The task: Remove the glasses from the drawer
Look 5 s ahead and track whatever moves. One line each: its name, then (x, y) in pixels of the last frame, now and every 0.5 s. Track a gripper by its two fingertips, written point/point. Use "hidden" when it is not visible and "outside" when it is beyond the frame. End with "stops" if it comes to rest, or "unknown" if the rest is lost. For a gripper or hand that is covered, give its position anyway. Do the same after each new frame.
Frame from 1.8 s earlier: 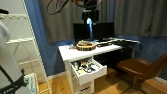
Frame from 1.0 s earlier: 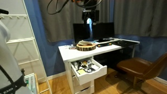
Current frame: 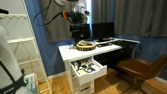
gripper: (81, 40)/(74, 38) (77, 46)/(69, 45) (76, 48)/(68, 48) (73, 52)/(65, 51) (73, 57)/(65, 57) (78, 60)/(70, 59) (78, 60)/(71, 60) (79, 62)/(72, 61) (79, 65)/(73, 65) (80, 66)/(75, 66) (79, 66)/(76, 66)

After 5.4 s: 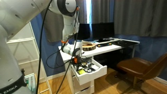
black glasses: (79, 65) (79, 65) (80, 65) (82, 64) (85, 63) (87, 60) (86, 54) (78, 51) (73, 51) (74, 50) (75, 49)
gripper: (78, 66)/(77, 66) (78, 66)/(78, 66) (80, 64)/(79, 64) (81, 62)/(81, 62) (84, 62)/(84, 62) (87, 59)/(86, 60) (85, 52)/(85, 52) (78, 49)/(78, 49) (72, 50)/(71, 50) stops

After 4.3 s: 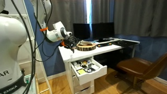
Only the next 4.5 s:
black glasses: (73, 51) (75, 50) (76, 49) (77, 49) (78, 49) (78, 50) stops
gripper: (72, 50)/(72, 50) (72, 49)/(71, 49) (73, 48)/(73, 48) (75, 49)/(75, 49) (77, 50)/(76, 51) (77, 50)/(75, 52) (77, 46)/(74, 50) (78, 39)/(74, 44) (82, 32)/(78, 38) (85, 29)/(79, 34)

